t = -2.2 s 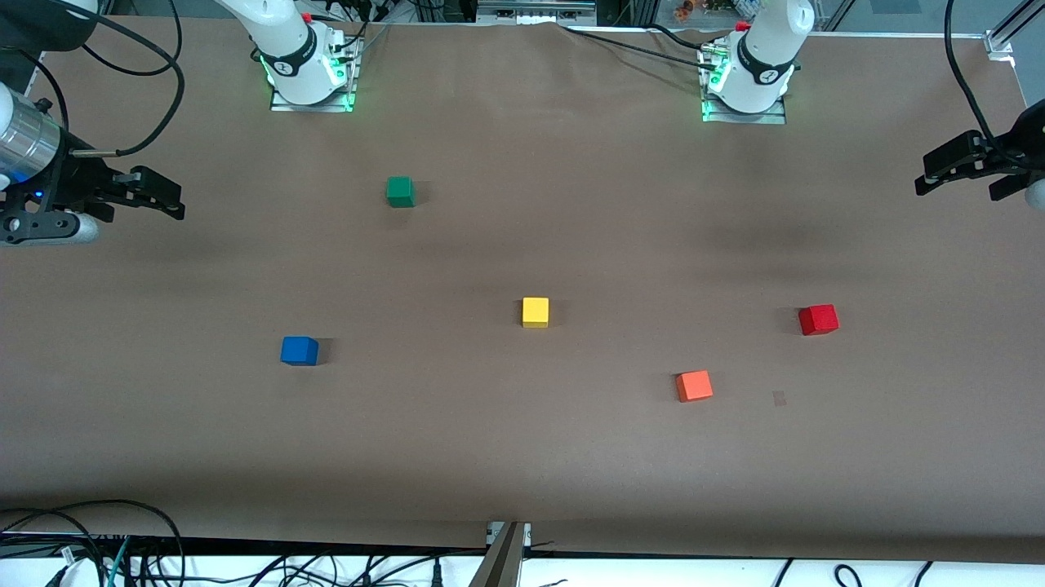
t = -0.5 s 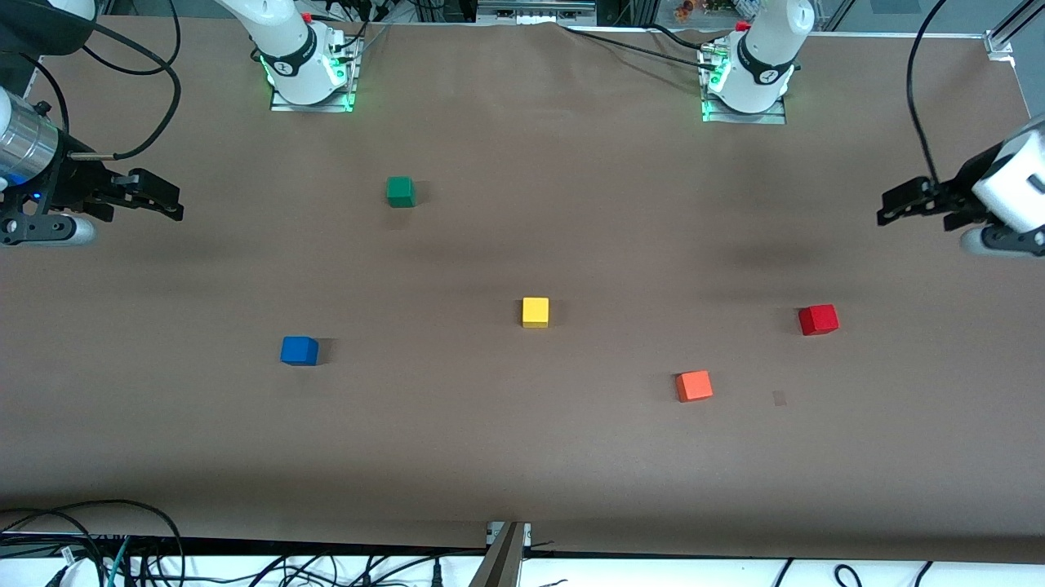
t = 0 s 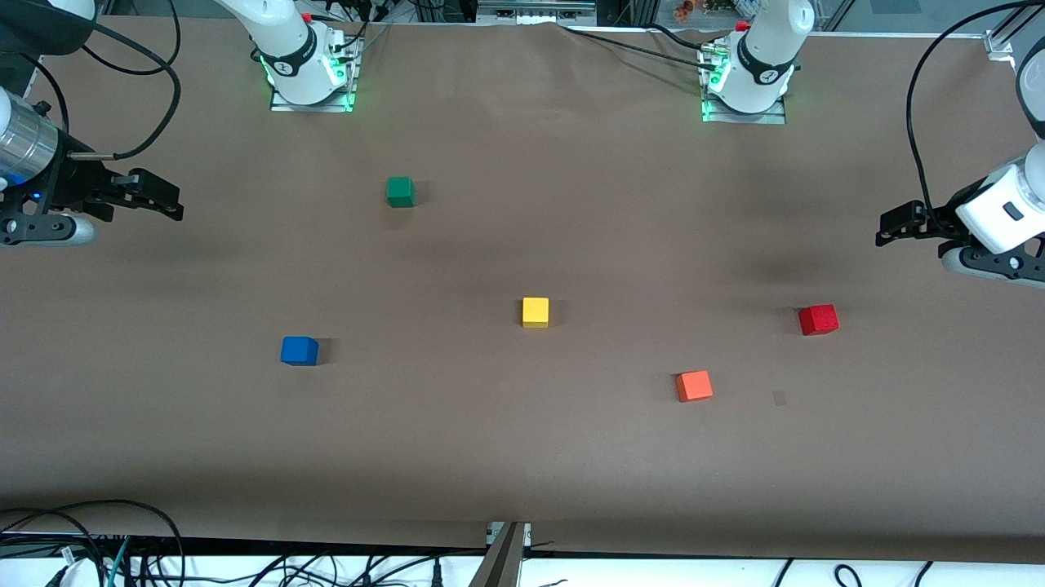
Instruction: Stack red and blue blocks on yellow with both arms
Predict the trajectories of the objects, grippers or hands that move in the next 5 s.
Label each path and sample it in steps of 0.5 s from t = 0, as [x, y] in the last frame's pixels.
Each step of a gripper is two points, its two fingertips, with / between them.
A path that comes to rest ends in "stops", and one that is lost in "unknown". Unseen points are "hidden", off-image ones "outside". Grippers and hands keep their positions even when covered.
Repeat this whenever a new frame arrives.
robot's left gripper: [880, 241]/[938, 251] [871, 270]/[927, 279] [854, 298]/[905, 307] [835, 310]/[883, 317] [818, 307]/[864, 310] [802, 311]/[845, 315] [807, 313]/[851, 317] [806, 316]/[849, 320] [807, 318]/[850, 321] [809, 320]/[844, 323] [813, 323]/[839, 325]

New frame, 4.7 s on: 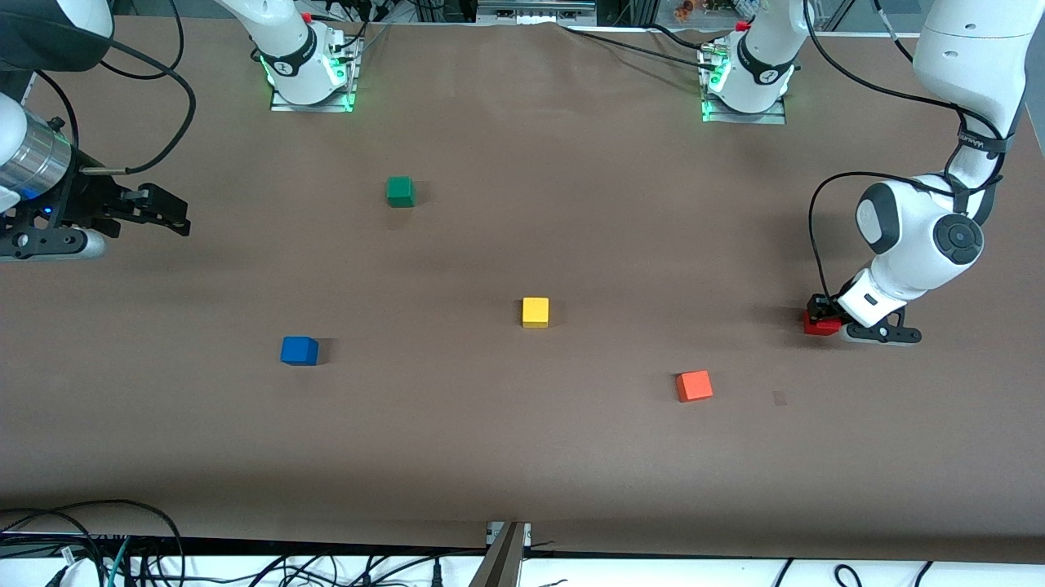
red block: [823, 320] [804, 318] [759, 310] hidden hidden [536, 298] hidden [537, 302] hidden hidden hidden
blue block: [299, 351] [299, 351] [299, 351] [299, 351] [299, 351] [299, 351] [299, 351] [296, 351] [288, 353] [275, 351] [257, 345]
robot's left gripper: [813, 321]/[839, 324] [810, 328]/[835, 329] [745, 313]/[772, 308] [652, 291]/[677, 281] [572, 282]/[599, 273] [525, 296]/[549, 285] [527, 301]/[551, 289] stops
robot's right gripper: [120, 232]/[184, 230] [134, 237]/[195, 235] [165, 262]/[218, 263] [191, 296]/[242, 296] [239, 336]/[286, 335] [255, 349]/[299, 349] [267, 353]/[310, 353] [276, 352]/[310, 352] [277, 357]/[302, 357] [260, 354]/[287, 353] [240, 348]/[270, 347]

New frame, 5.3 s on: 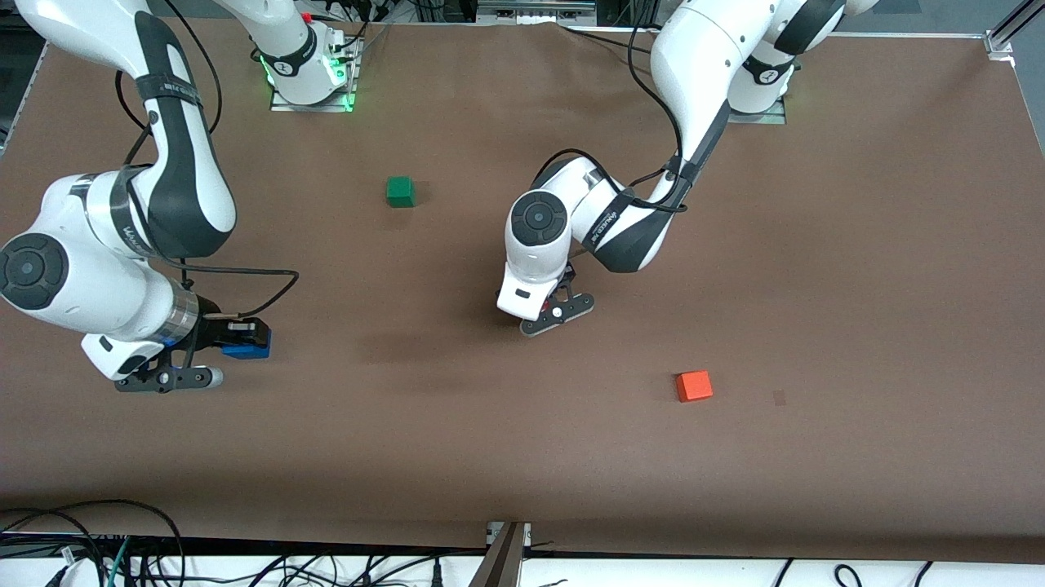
blue block: [247, 341] [235, 326] [233, 323] [232, 320] [232, 320] [232, 320] [232, 319] [233, 319] [234, 318] [246, 316] [278, 310]
robot's left gripper: [521, 305]/[545, 294] [522, 305]/[547, 295] [526, 307]/[550, 296] [529, 311]/[553, 300] [528, 315]/[552, 304] [529, 316]/[553, 305] [526, 314]/[552, 303] [522, 319]/[563, 301] [514, 301]/[558, 281] [527, 271]/[576, 252] [671, 192]/[736, 184]
robot's right gripper: [231, 343]/[262, 342] [219, 329]/[251, 327] [213, 323]/[245, 321] [215, 322]/[247, 320] [215, 322]/[247, 320] [215, 321]/[247, 320] [215, 321]/[247, 319] [215, 321]/[247, 319] [216, 320]/[249, 318] [224, 319]/[256, 318] [257, 313]/[289, 313]

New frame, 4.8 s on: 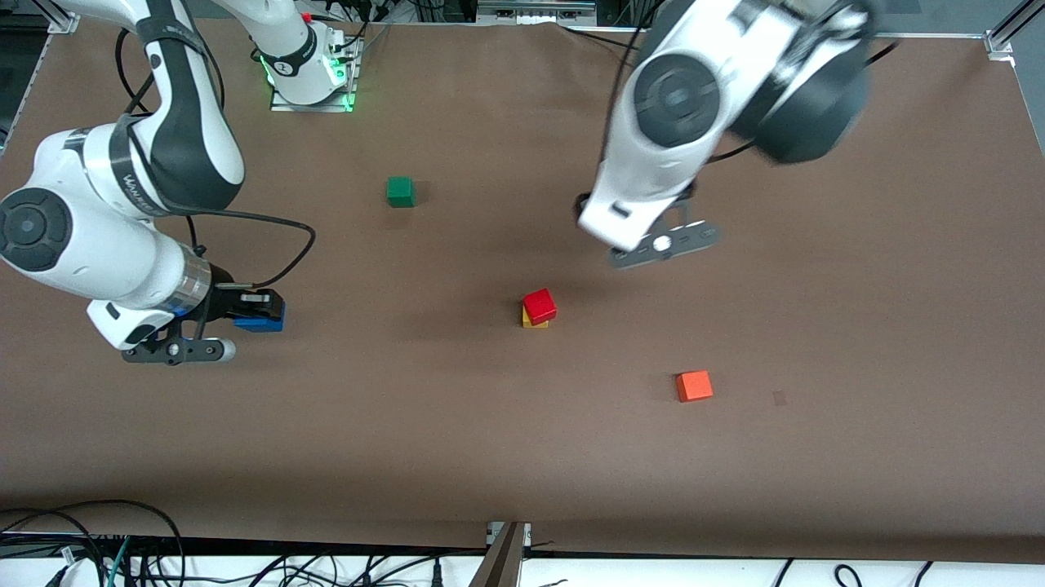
blue block: [260, 315] [301, 305] [399, 290] [451, 286] [504, 282] [537, 286] [536, 296] stops
robot's left gripper: [598, 219]/[657, 204] [785, 184]/[851, 184] [887, 161]/[951, 166] [897, 162]/[963, 167] [906, 130]/[976, 134] [895, 132]/[965, 135] [879, 173]/[946, 176] [892, 185]/[961, 187] [898, 192]/[963, 195] [906, 206]/[971, 210] [903, 211]/[968, 215]
robot's right gripper: [243, 316]/[275, 315] [283, 306]/[315, 307] [388, 288]/[418, 291] [481, 265]/[510, 269] [511, 277]/[539, 281] [519, 292]/[546, 296] [522, 299]/[549, 302] [522, 300]/[549, 304] [519, 300]/[552, 304] [509, 297]/[556, 304] [393, 306]/[443, 324]

